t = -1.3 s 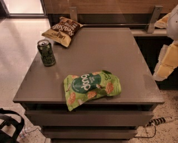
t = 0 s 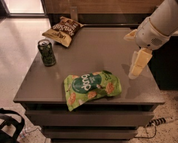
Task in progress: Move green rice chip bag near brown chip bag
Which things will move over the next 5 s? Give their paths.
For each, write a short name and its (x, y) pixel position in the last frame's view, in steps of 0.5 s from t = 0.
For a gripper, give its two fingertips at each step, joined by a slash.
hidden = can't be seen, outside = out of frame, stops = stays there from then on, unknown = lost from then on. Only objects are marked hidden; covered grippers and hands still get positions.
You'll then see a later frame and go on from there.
green rice chip bag: (91, 88) (91, 88) (91, 88) (91, 88) (90, 87) (88, 87) (87, 87) (88, 86) (94, 77) (104, 57) (112, 40)
robot gripper: (131, 77)/(124, 38) (121, 84)/(114, 46) (112, 90)/(105, 53) (109, 96)/(101, 61) (106, 98)/(98, 67) (103, 93)/(97, 70) (101, 91)/(96, 72) (102, 89)/(97, 72) (107, 79)/(103, 63) (116, 60)/(115, 45) (121, 45)/(122, 31)

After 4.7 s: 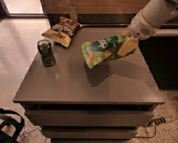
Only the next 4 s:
green rice chip bag: (107, 50) (114, 34) (118, 24) (116, 22) (114, 23) (106, 29) (103, 32) (103, 32) (104, 34)
robot gripper: (118, 54)/(119, 39) (122, 40)/(124, 27) (124, 30)/(126, 18) (121, 28)/(123, 17) (117, 29)/(119, 18) (110, 34)/(112, 24) (108, 36)/(110, 26) (107, 36)/(110, 26) (107, 37)/(109, 25)

